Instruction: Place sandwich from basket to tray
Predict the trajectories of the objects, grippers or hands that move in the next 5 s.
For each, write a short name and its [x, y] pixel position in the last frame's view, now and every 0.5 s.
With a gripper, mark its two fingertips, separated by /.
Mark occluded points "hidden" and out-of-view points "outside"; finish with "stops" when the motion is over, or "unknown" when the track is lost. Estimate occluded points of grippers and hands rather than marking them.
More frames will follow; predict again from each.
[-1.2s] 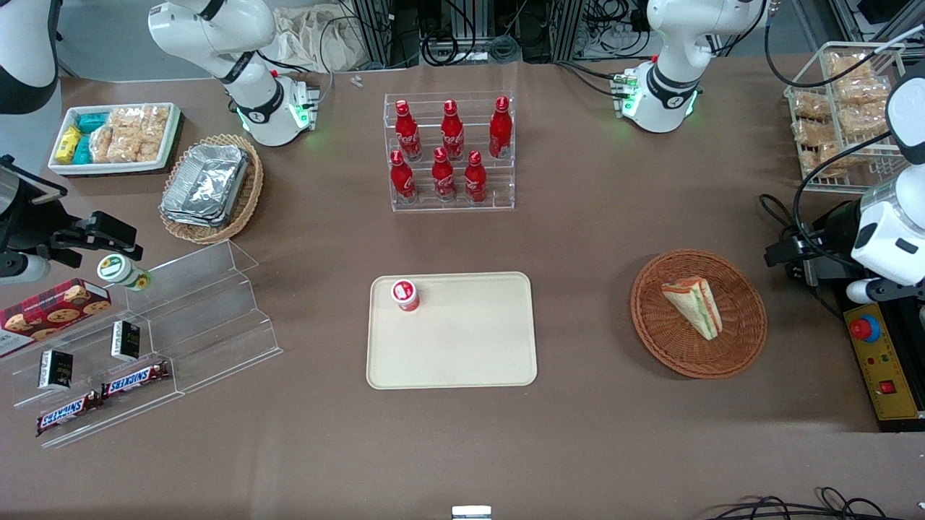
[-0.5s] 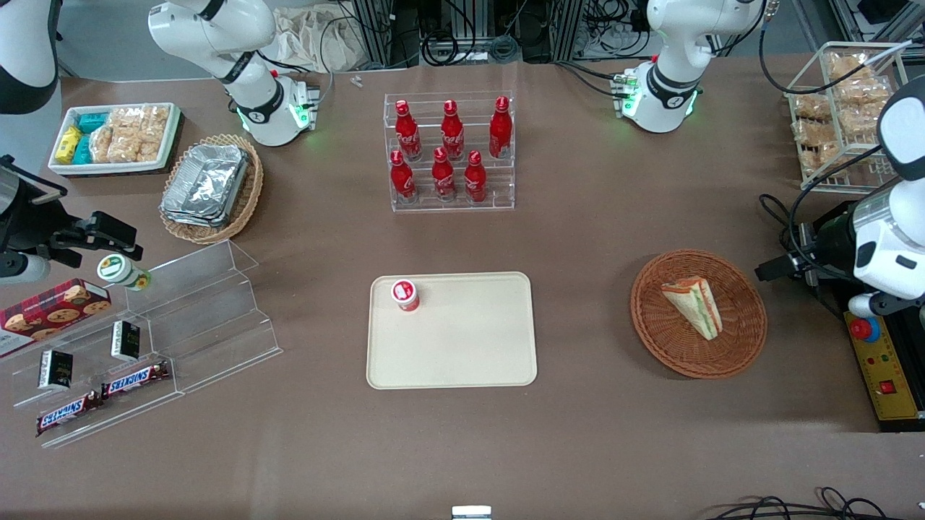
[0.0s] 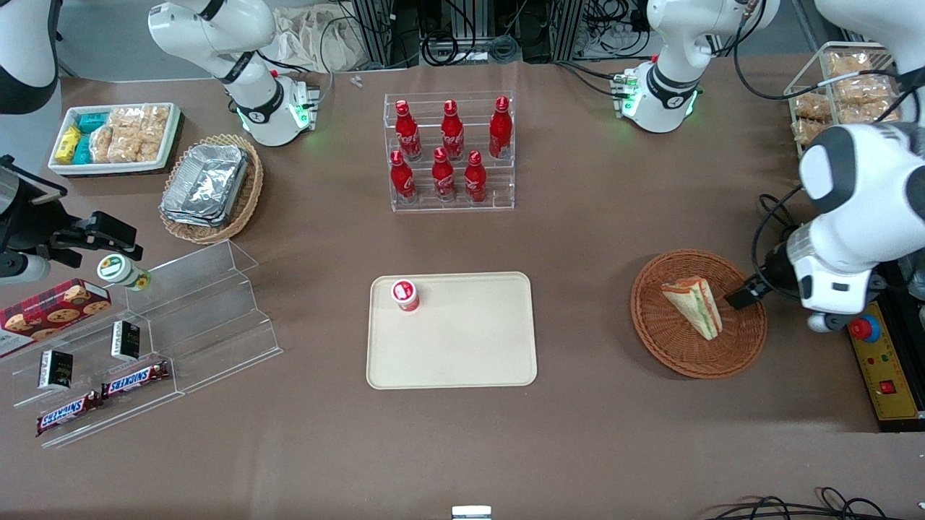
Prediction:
wrapped triangular sandwich: [695, 305] [695, 305] [695, 305] [695, 305] [696, 303] [701, 296] [706, 289] [726, 268] [747, 247] hidden hidden
gripper: [731, 302]/[763, 275] [707, 302]/[737, 276] [700, 305]/[728, 279] [693, 305]/[719, 279] [690, 308]/[713, 284] [692, 303]/[703, 293] [696, 292]/[705, 285] [755, 257]/[763, 252] [715, 241]/[723, 238] [583, 279]/[591, 277] [514, 305]/[520, 304]

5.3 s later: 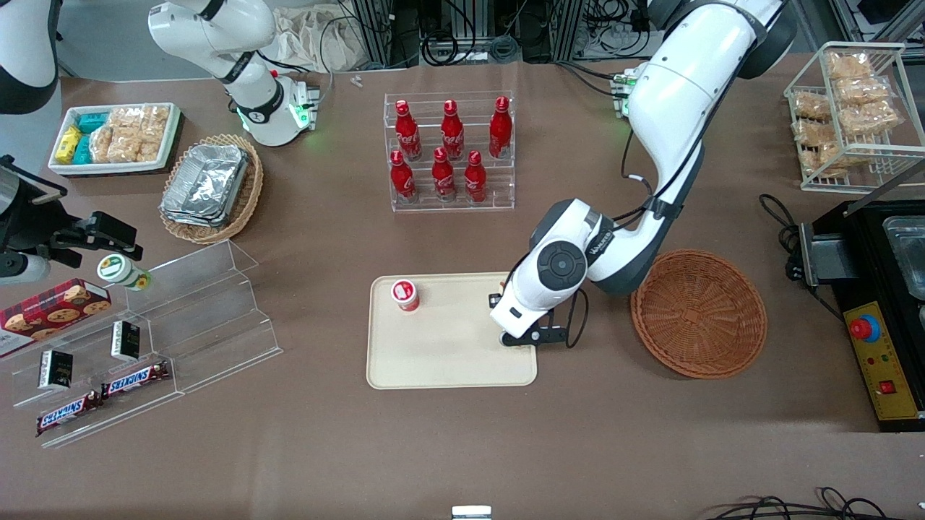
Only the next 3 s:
gripper: [509, 308]/[515, 307] [510, 306]/[516, 306] [499, 306]/[527, 304] [493, 310]/[531, 306] [505, 308]/[548, 302] [577, 283]/[625, 268] [657, 242]/[709, 228]

